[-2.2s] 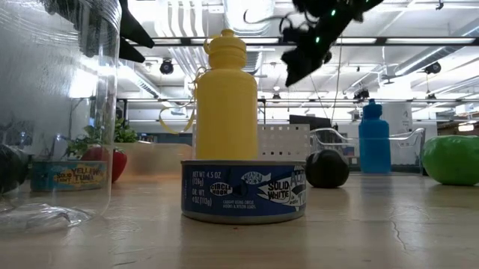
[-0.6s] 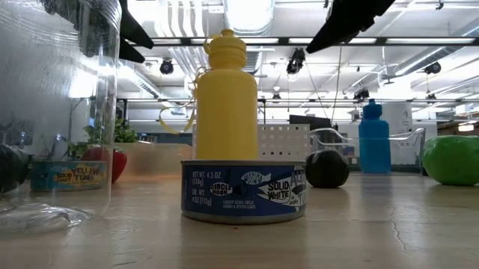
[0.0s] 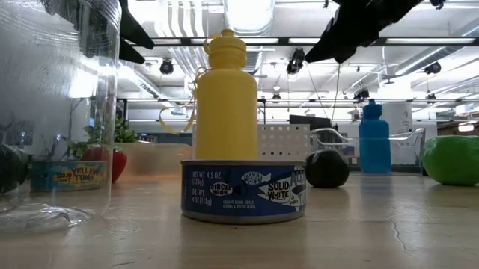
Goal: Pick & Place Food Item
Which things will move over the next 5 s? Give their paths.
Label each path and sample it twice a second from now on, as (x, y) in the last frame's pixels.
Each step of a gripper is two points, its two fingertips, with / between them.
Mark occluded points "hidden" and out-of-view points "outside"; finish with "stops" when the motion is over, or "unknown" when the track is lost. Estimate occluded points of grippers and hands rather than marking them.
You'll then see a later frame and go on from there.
yellow water bottle: (227, 117) (227, 117) (227, 117) (227, 117) (227, 117) (228, 117) (230, 117) (231, 117) (232, 117) (234, 117) (239, 117)
robot's left gripper: (145, 61)/(154, 47) (171, 75)/(172, 62) (177, 97)/(169, 88) (191, 96)/(178, 85) (200, 86)/(187, 70) (196, 87)/(177, 67) (202, 92)/(184, 72) (205, 92)/(188, 73) (208, 89)/(191, 71) (206, 92)/(190, 75) (221, 115)/(209, 104)

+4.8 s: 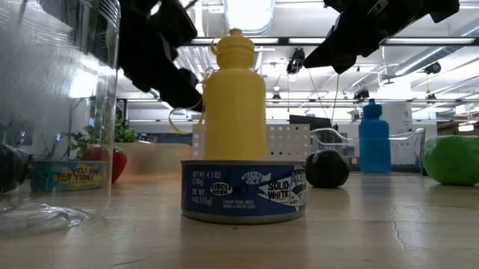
yellow water bottle: (235, 117) (254, 117) (278, 117) (285, 117) stops
robot's left gripper: (212, 112)/(198, 99) (235, 125)/(225, 116) (258, 119)/(254, 108) (265, 120)/(263, 110) (265, 113)/(263, 102) (245, 88)/(239, 73) (243, 77)/(236, 61) stops
robot's right gripper: (305, 65)/(305, 65) (305, 65)/(305, 65) (305, 66)/(305, 66) (308, 64)/(308, 64) (316, 44)/(316, 44) (321, 24)/(321, 24) (316, 8)/(311, 14) outside/(285, 14) (290, 7)/(278, 21) (281, 21)/(271, 34) (283, 30)/(275, 39)

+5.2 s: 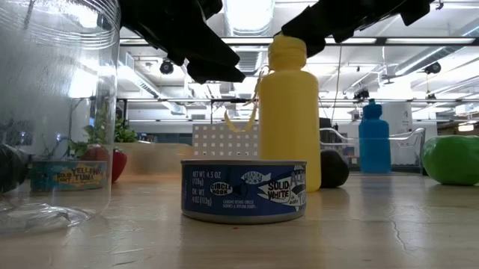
yellow water bottle: (289, 117) (290, 116) (289, 116) (288, 92) (298, 66) (306, 54) (318, 66) (326, 87) (333, 111) (332, 123) (336, 133)
robot's right gripper: (283, 32)/(276, 39) (282, 36)/(279, 39) (282, 35)/(279, 38) (286, 12)/(283, 16) outside/(299, 1) (316, 2)/(316, 5) (324, 24)/(326, 25) (326, 50)/(329, 50) (326, 75)/(329, 76) (324, 88)/(327, 89) (329, 98)/(332, 98)

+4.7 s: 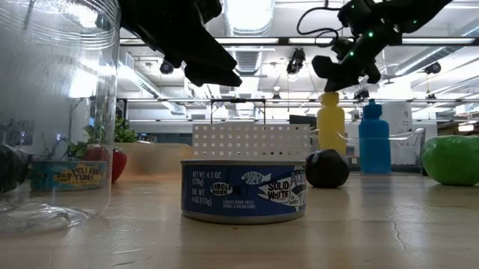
yellow water bottle: (332, 127) (339, 137) stops
robot's left gripper: (240, 82)/(232, 65) (240, 82)/(232, 65) (239, 82)/(233, 65) (240, 82)/(232, 65) (240, 82)/(232, 65) (239, 82)/(232, 65) (240, 82)/(233, 64) (211, 52)/(210, 41) (153, 78)/(154, 75) (93, 119)/(94, 119) (86, 143)/(87, 143)
robot's right gripper: (325, 92)/(328, 92) (331, 101)/(334, 101) (330, 104)/(334, 105) (327, 105)/(337, 106) (327, 97)/(339, 99) (325, 70)/(331, 73) (313, 58)/(313, 58) (312, 25)/(312, 25) (315, 21)/(315, 21) stops

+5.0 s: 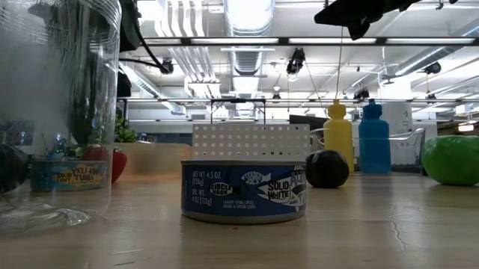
red tomato: (104, 164) (108, 164) (133, 164) (153, 164) (157, 164) (157, 164) (182, 164) (186, 164) (186, 164) (193, 164) (203, 164)
robot's left gripper: (86, 143)/(87, 143) (90, 158)/(91, 158) (117, 172)/(119, 172) (142, 159)/(143, 159) (134, 156)/(135, 156) (140, 168)/(142, 168) (172, 166)/(173, 166) (167, 161)/(169, 161) (155, 163)/(156, 162) (162, 161)/(163, 161) (177, 157)/(178, 156)

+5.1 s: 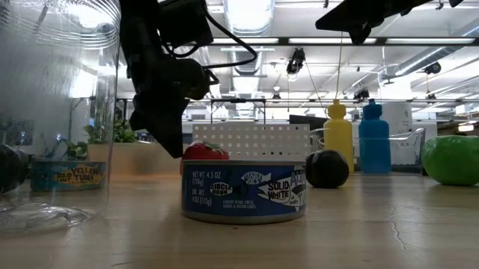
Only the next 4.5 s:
red tomato: (205, 164) (212, 164) (226, 164) (241, 164) (243, 163) (248, 163) (257, 163) (265, 163) (271, 163) (272, 163)
robot's left gripper: (178, 156)/(179, 156) (177, 168)/(178, 167) (195, 165)/(196, 165) (214, 157)/(215, 156) (221, 151)/(222, 150) (212, 159)/(213, 158) (220, 156)/(222, 155) (232, 171)/(233, 170) (245, 160)/(247, 159) (241, 151)/(242, 151)

